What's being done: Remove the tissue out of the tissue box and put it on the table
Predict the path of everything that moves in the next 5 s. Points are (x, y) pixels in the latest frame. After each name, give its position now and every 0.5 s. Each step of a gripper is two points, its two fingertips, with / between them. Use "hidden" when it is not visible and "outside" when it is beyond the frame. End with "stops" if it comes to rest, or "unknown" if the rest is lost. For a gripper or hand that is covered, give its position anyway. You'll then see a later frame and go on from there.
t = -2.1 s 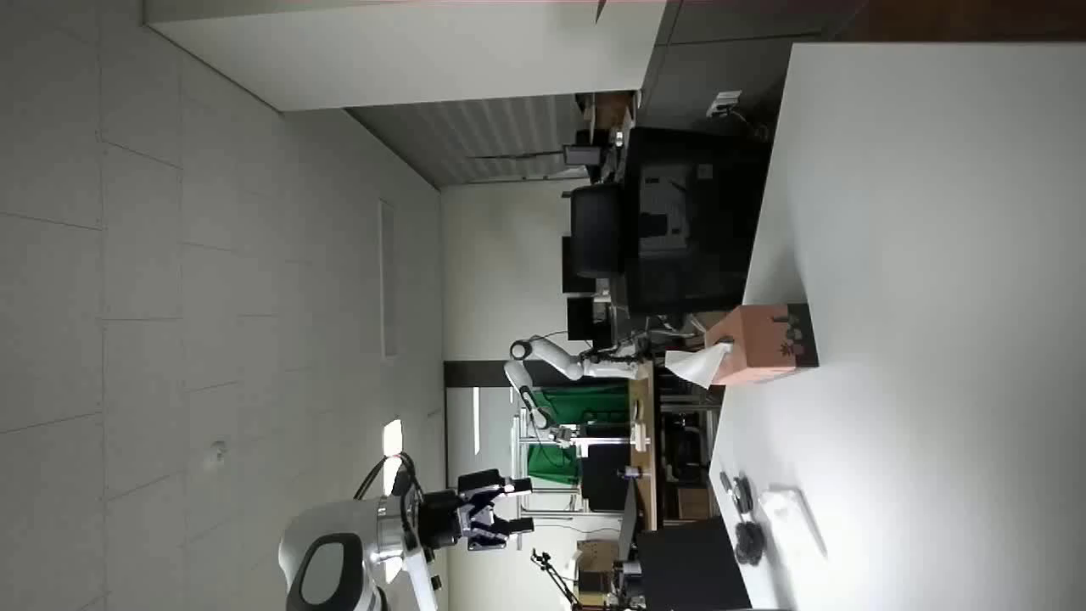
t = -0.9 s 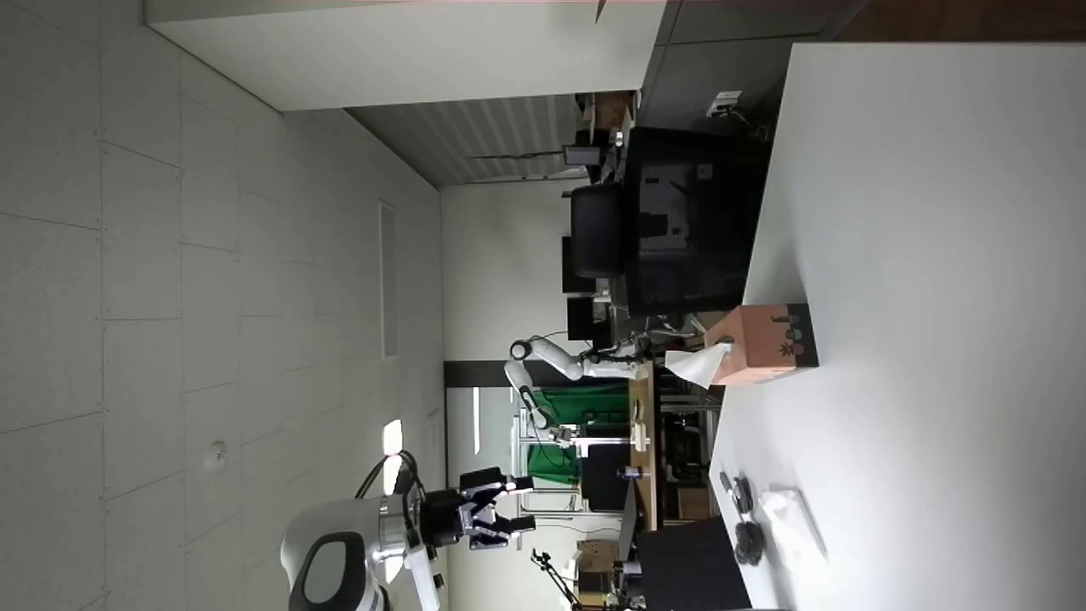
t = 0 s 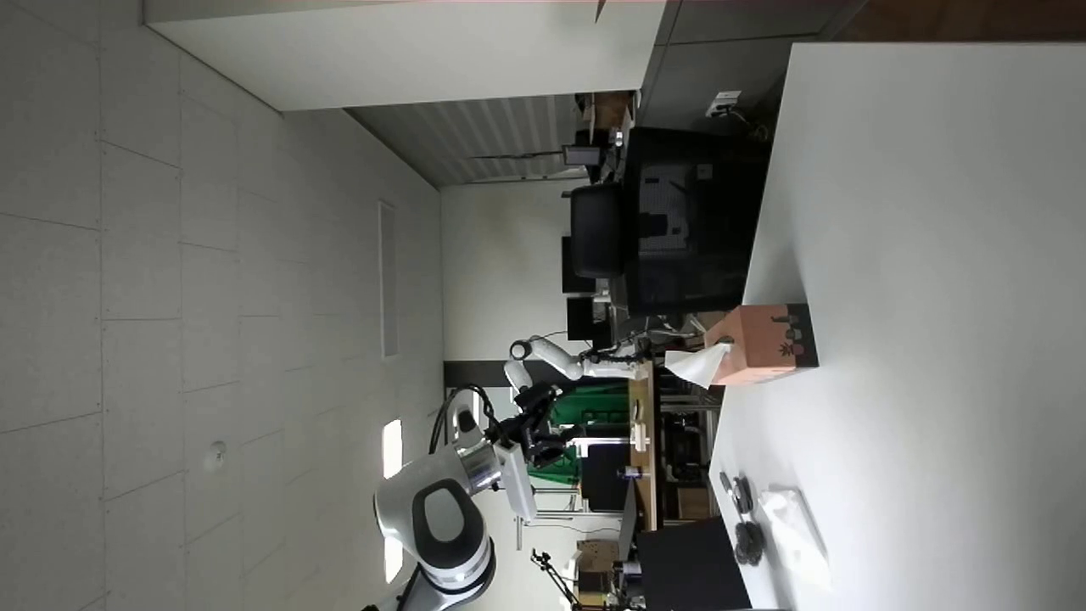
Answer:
black two-finger gripper: (574, 387)/(575, 431) (569, 389)/(572, 433) (568, 389)/(572, 433) (575, 375)/(579, 416) (583, 360)/(587, 397) (595, 346)/(600, 380) (628, 339)/(633, 368) (652, 343)/(654, 370) (663, 343)/(664, 370) (673, 344)/(673, 370) (684, 345)/(682, 370)

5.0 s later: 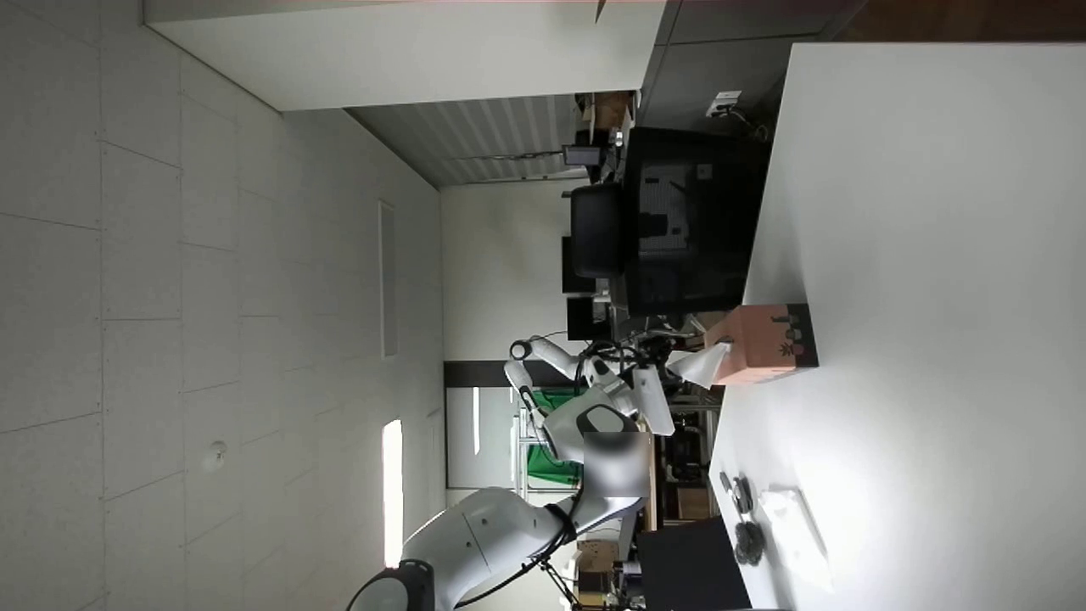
white tissue: (699, 363) (702, 365) (697, 364) (676, 369) (653, 378) (673, 411) (693, 445) (711, 478) (722, 508) (733, 539) (744, 548)
black two-finger gripper: (684, 345)/(682, 370) (686, 354)/(685, 363) (677, 356)/(677, 361) (649, 355)/(649, 360) (619, 368)/(619, 373) (633, 401)/(633, 406) (646, 435)/(646, 440) (658, 466)/(658, 472) (667, 491)/(666, 496) (675, 515)/(674, 520) (687, 522)/(686, 527)

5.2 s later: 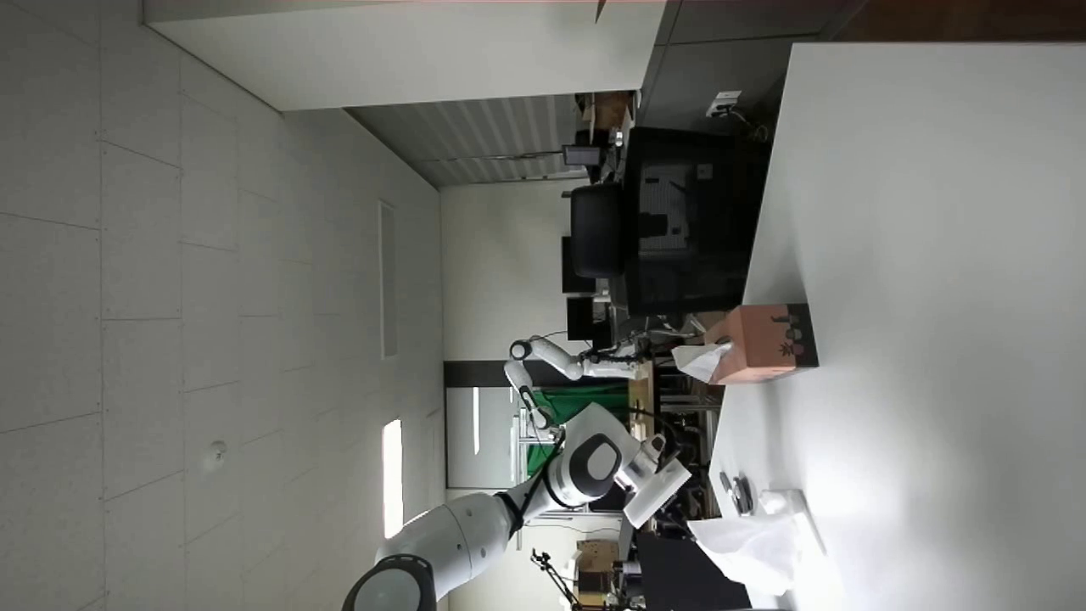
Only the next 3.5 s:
white tissue: (748, 550) (758, 545) (767, 540) stops
black two-finger gripper: (692, 523)/(691, 528) (714, 519)/(711, 525) (735, 516)/(732, 522) (747, 507)/(740, 517) (752, 495)/(740, 511) (742, 485)/(728, 503) (728, 477)/(714, 496) (728, 477)/(714, 496)

